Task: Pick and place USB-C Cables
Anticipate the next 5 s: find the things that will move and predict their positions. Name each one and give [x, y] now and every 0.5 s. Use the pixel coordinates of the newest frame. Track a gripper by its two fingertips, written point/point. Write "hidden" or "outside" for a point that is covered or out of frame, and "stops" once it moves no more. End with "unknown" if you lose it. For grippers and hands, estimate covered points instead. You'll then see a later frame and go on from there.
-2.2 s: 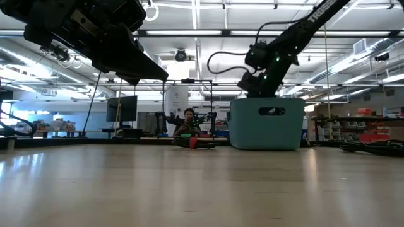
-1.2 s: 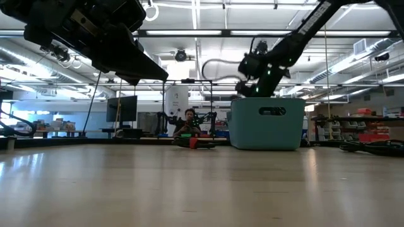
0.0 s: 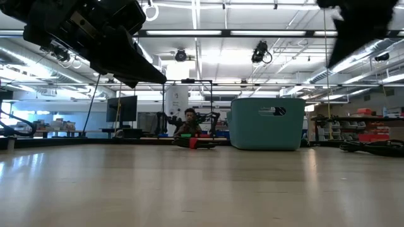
bundled black cable: [375, 148] [375, 148] [375, 148] [358, 134] [286, 62] [262, 94] hidden hidden hidden hidden hidden
robot's left gripper: [162, 80]/[162, 79] [162, 81]/[161, 80] [162, 80]/[161, 80] [162, 81]/[161, 80] [162, 80]/[161, 79] [162, 80]/[162, 79] [163, 80]/[162, 79] [163, 80]/[162, 79] [153, 80]/[153, 80] [37, 84]/[36, 84] outside
robot's right gripper: [328, 69]/[328, 70] [366, 124]/[375, 123] [361, 155]/[377, 151] [389, 149]/[392, 149] [283, 67]/[283, 70] [249, 93]/[250, 93] [255, 123]/[256, 121] [252, 108]/[254, 103] [224, 84]/[226, 83] [206, 64]/[207, 65] [202, 91]/[204, 91]

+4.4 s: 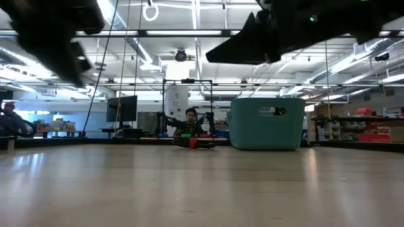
looped black cable with white tag: hidden hidden hidden hidden hidden [182, 78] [210, 38] [215, 39] hidden hidden hidden
robot's left gripper: [78, 84]/[78, 84] outside outside outside outside [199, 75]/[199, 74] [213, 40]/[213, 39] [213, 39]/[213, 37] [166, 93]/[167, 94] [156, 99]/[157, 101] [157, 99]/[157, 100]
robot's right gripper: [208, 59]/[208, 60] [202, 85]/[204, 85] [202, 94]/[204, 94] [205, 93]/[207, 93] [259, 61]/[260, 61] [227, 62]/[229, 67] [218, 10]/[229, 32] [211, 10]/[215, 19] outside [246, 72]/[246, 72] [248, 113]/[248, 112]

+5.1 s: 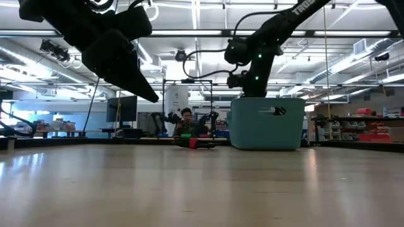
teal plastic basket: [266, 124] [269, 124] [270, 124] [270, 124] [270, 124] [270, 124] [270, 124] [271, 124] [274, 124] [278, 123] [283, 120]
black cable with red strap: [194, 144] [194, 144] [194, 144] [194, 144] [196, 144] [195, 144] [205, 97] [244, 64] hidden hidden hidden
robot's left gripper: [157, 99]/[157, 100] [156, 100]/[156, 101] [115, 101]/[114, 106] [90, 82]/[90, 85] [92, 81]/[92, 83] [92, 81]/[92, 83] [89, 83]/[90, 85] [91, 81]/[92, 83] [93, 79]/[94, 81] stops
robot's right gripper: [248, 117]/[248, 116] [249, 117]/[251, 114] [219, 72]/[224, 73] [183, 112]/[190, 113] [187, 143]/[193, 139] [186, 144]/[186, 144] [187, 83]/[186, 84] [239, 75]/[239, 75] [250, 119]/[251, 120] [250, 97]/[254, 101] [294, 102]/[302, 101]

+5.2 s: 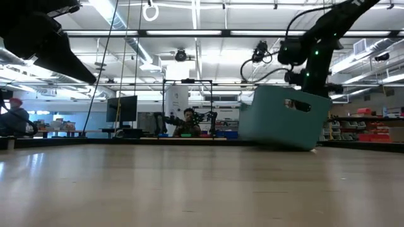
teal plastic basket: [285, 119] [254, 123] [253, 123] [252, 123] [252, 123] [252, 123] [252, 123] [254, 123] [257, 123] [261, 123] [285, 122]
small coiled black cable: hidden [304, 144] [304, 144] [304, 144] [304, 141] [268, 88] hidden hidden hidden hidden hidden
robot's right gripper: [301, 117]/[310, 116] [260, 112]/[268, 116] [280, 101]/[288, 102] [292, 140]/[299, 138] [296, 138]/[297, 137] [264, 84]/[265, 84] [245, 101]/[246, 101] [247, 115]/[251, 116] [260, 92]/[268, 92] [266, 118]/[272, 117] [295, 111]/[295, 111]

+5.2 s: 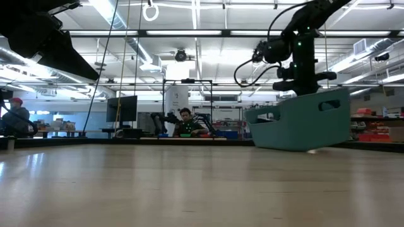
robot's left gripper: [97, 75]/[99, 76] [98, 74]/[99, 76] [98, 75]/[99, 76] [99, 73]/[101, 74] [105, 69]/[107, 70] [123, 55]/[123, 55] [100, 21]/[100, 21] [103, 37]/[103, 37] [103, 43]/[103, 43] [105, 47]/[104, 46] [108, 58]/[107, 56]
robot's right gripper: [305, 109]/[305, 109] [311, 115]/[314, 114] [303, 91]/[311, 91] [292, 50]/[292, 51] [307, 55]/[306, 55] [306, 50]/[306, 50] [309, 51]/[309, 51] [313, 39]/[313, 39] [309, 35]/[309, 35] [310, 67]/[310, 67] [311, 67]/[310, 68]

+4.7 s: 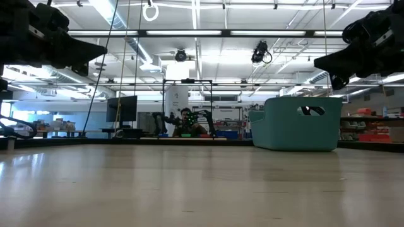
robot's left gripper: [105, 51]/[105, 51] [108, 57]/[107, 55] [98, 47]/[95, 45] [97, 47]/[95, 45] [98, 52]/[96, 50] [99, 46]/[96, 45] stops
robot's right gripper: [313, 65]/[313, 65] [311, 67]/[310, 68] [313, 51]/[312, 53] [315, 43]/[314, 45] [312, 57]/[311, 58] [312, 65]/[311, 66] stops

